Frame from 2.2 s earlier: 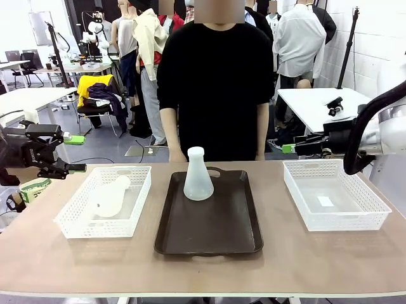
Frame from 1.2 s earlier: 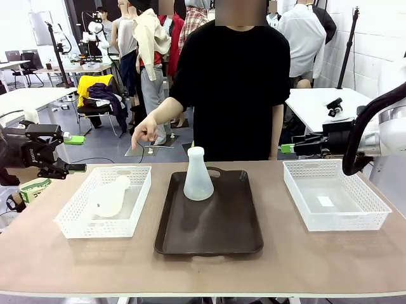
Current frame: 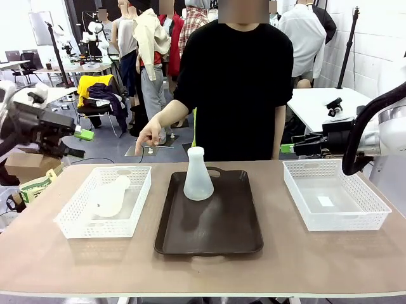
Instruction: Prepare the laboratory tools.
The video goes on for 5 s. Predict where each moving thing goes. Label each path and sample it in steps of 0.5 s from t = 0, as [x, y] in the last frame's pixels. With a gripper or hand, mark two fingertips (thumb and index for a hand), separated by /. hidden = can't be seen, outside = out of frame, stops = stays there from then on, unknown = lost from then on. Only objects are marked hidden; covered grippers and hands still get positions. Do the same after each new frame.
hand on the left: [155, 143]/[136, 155] [157, 144]/[138, 155] [158, 144]/[139, 156] [167, 149]/[152, 158] [178, 154]/[169, 161] [189, 159]/[185, 164] [193, 165]/[188, 174] [193, 168]/[189, 176] stops
robot's left gripper: [93, 137]/[85, 155] [105, 154]/[83, 151] [113, 175]/[94, 166] [125, 179]/[105, 173] [130, 181]/[108, 178] [133, 184]/[111, 181] [132, 187]/[116, 186] stops

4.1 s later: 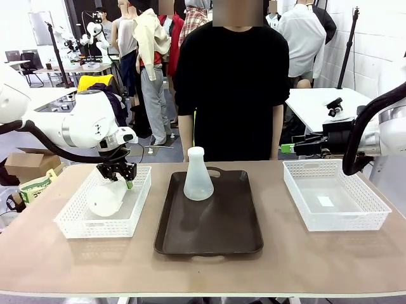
translucent white conical flask: [107, 197] [108, 195] [108, 193] [107, 187] [103, 176] [100, 173] [99, 174] [103, 174] [122, 155] [141, 126] [152, 122]
hand on the left: [193, 168]/[189, 177] [193, 168]/[189, 177] [193, 168]/[189, 177] [193, 168]/[189, 177] [194, 167]/[190, 176] [195, 166]/[191, 175] [195, 165]/[191, 174] [192, 165]/[188, 174] [186, 166]/[182, 174] [180, 167]/[175, 176] [176, 168]/[172, 177]
hand on the right: [270, 167]/[273, 175] [271, 165]/[274, 174] [272, 164]/[276, 172] [274, 161]/[278, 169] [266, 142]/[273, 148] [247, 133]/[253, 135] [232, 141]/[234, 152] [226, 145]/[226, 161] [225, 143]/[226, 161] stops
robot's left gripper: [130, 188]/[119, 187] [130, 188]/[119, 187] [130, 188]/[119, 187] [132, 179]/[120, 178] [130, 165]/[117, 163] [127, 161]/[114, 160] [127, 164]/[115, 162] [127, 163]/[115, 162] [147, 144]/[136, 142] [171, 100]/[165, 98] [152, 106]/[156, 99]

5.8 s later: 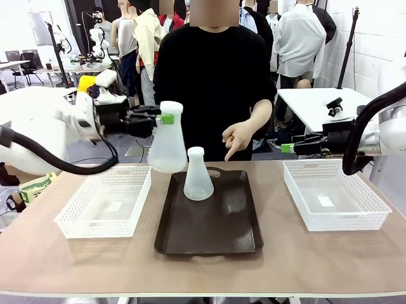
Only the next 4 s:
translucent white conical flask: [168, 141] [196, 186] [199, 201] [200, 205] [208, 204] stops
hand on the right: [224, 141]/[226, 160] [226, 143]/[228, 161] [255, 131]/[248, 136] [253, 154]/[253, 161] [251, 164]/[255, 173] [251, 164]/[254, 174] stops
robot's left gripper: [175, 119]/[177, 113] [204, 164]/[208, 155] [209, 185]/[214, 175] [208, 189]/[213, 180] [204, 192]/[211, 177] [194, 198]/[204, 181] stops

